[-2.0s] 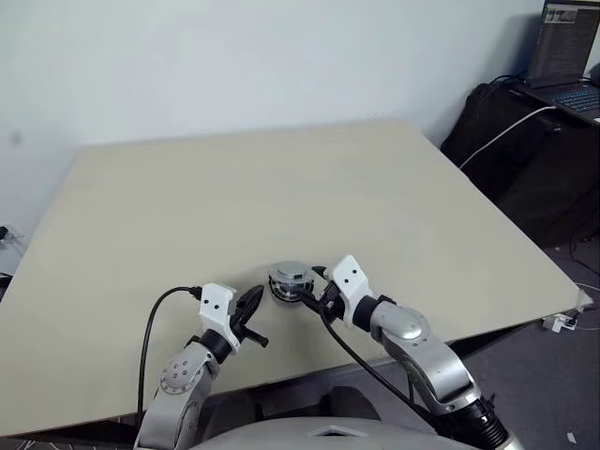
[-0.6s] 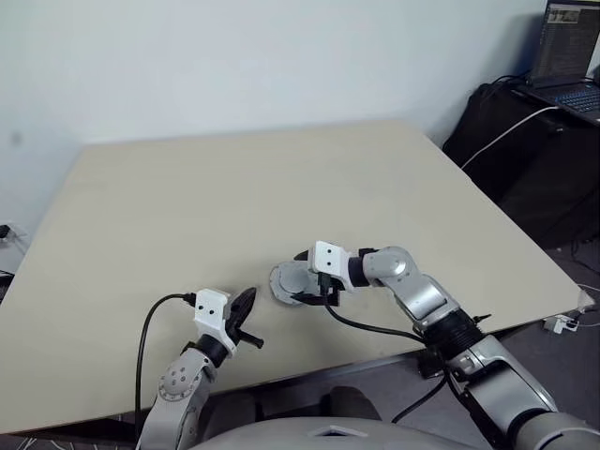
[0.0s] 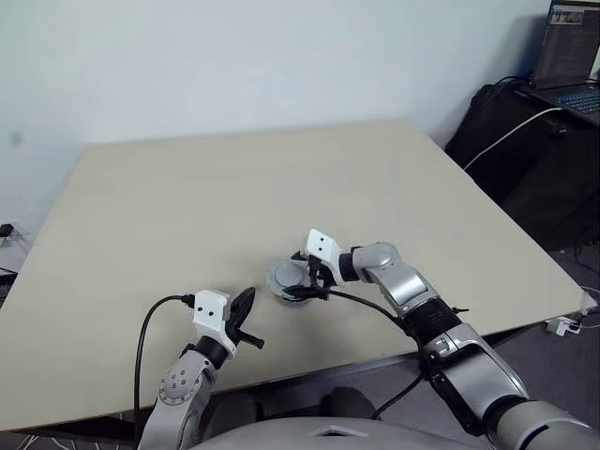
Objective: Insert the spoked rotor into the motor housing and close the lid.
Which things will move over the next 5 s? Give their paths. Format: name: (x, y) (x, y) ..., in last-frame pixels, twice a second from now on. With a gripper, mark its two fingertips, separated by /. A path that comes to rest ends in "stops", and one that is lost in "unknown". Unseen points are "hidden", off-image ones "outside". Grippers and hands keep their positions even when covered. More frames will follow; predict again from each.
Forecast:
right gripper: (283, 290)/(291, 257) (284, 283)/(297, 254) (281, 279)/(297, 252) (274, 282)/(291, 256) (271, 285)/(288, 259) (271, 288)/(289, 261) (272, 289)/(289, 261) (273, 290)/(290, 261) (274, 291)/(290, 261) (274, 288)/(289, 261) (277, 288)/(291, 263)

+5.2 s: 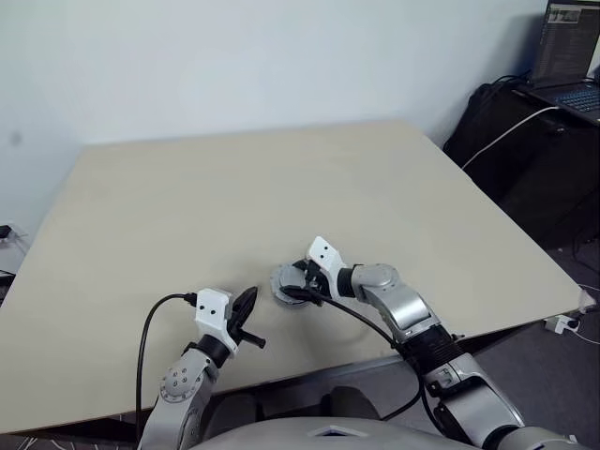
left gripper: (257, 286)/(253, 289) (258, 286)/(253, 289) (258, 286)/(253, 289) (258, 287)/(253, 290) (258, 287)/(253, 290) (257, 287)/(253, 290) (257, 287)/(253, 290) (257, 286)/(253, 289) (258, 286)/(253, 289) (264, 262)/(262, 266) (284, 267)/(279, 275)

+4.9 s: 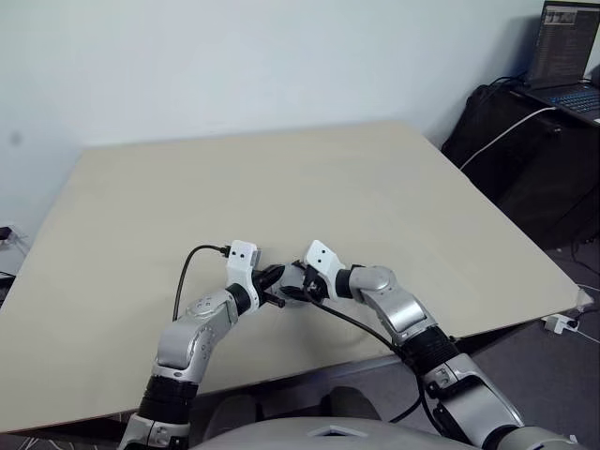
left gripper: (285, 265)/(279, 274) (279, 274)/(275, 279) (280, 275)/(276, 280) (282, 275)/(277, 281) (284, 275)/(279, 280) (285, 275)/(279, 280) (285, 275)/(279, 280) (285, 275)/(279, 280) (281, 275)/(276, 280) stops
right gripper: (279, 289)/(292, 263) (279, 289)/(292, 263) (280, 289)/(293, 263) (288, 292)/(306, 263) (301, 280)/(324, 259) (298, 282)/(323, 275) (300, 280)/(317, 283) (300, 274)/(314, 286) (304, 282)/(314, 292) (307, 287)/(315, 296) (304, 294)/(313, 302)

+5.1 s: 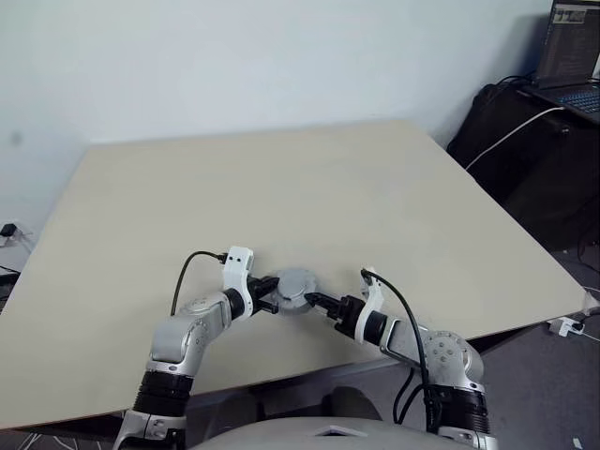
round grey motor lid: (295, 288) (299, 288) (295, 287) (295, 287) (290, 287) (290, 280) (289, 261) (275, 263) (268, 270) (267, 270) (262, 265)
round grey motor housing: (295, 292) (299, 293) (295, 292) (295, 292) (290, 292) (290, 285) (289, 266) (275, 268) (268, 276) (267, 275) (262, 270)
left gripper: (279, 278)/(276, 283) (283, 278)/(279, 283) (280, 277)/(276, 283) (276, 274)/(272, 280) (260, 264)/(256, 270) (255, 285)/(252, 293) (251, 283)/(250, 293) (264, 271)/(260, 286) (267, 264)/(263, 279) (262, 265)/(260, 276) (257, 259)/(255, 270)
right gripper: (304, 295)/(312, 303) (296, 290)/(306, 300) (302, 292)/(311, 301) (303, 295)/(312, 303) (301, 295)/(311, 304) (302, 286)/(310, 296) (302, 267)/(310, 279) (290, 268)/(298, 282) (284, 276)/(293, 289) (286, 280)/(296, 293) (292, 288)/(305, 295)

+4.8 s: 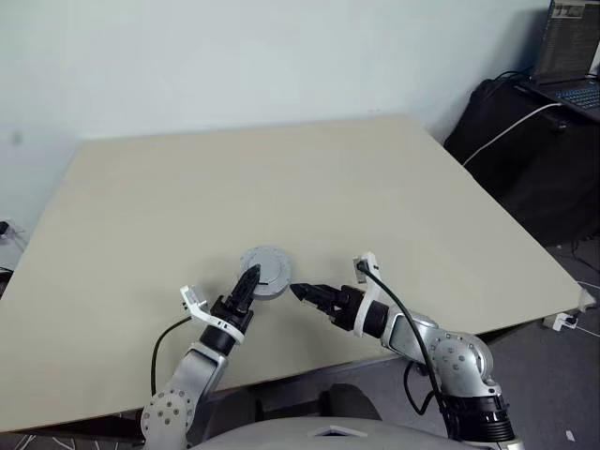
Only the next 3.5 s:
round grey motor lid: (265, 270) (256, 258) (247, 247) (239, 237) stops
round grey motor housing: (265, 275) (256, 263) (247, 251) (239, 241) stops
left gripper: (260, 264)/(258, 276) (253, 251)/(251, 262) (246, 238)/(245, 247) (243, 224)/(240, 236) (239, 267)/(215, 273) (232, 283)/(194, 284) stops
right gripper: (290, 286)/(300, 298) (296, 291)/(313, 291) (302, 295)/(326, 285) (307, 300)/(336, 280) (314, 291)/(343, 274) (336, 287)/(371, 276) (350, 287)/(389, 280) (348, 288)/(386, 281)

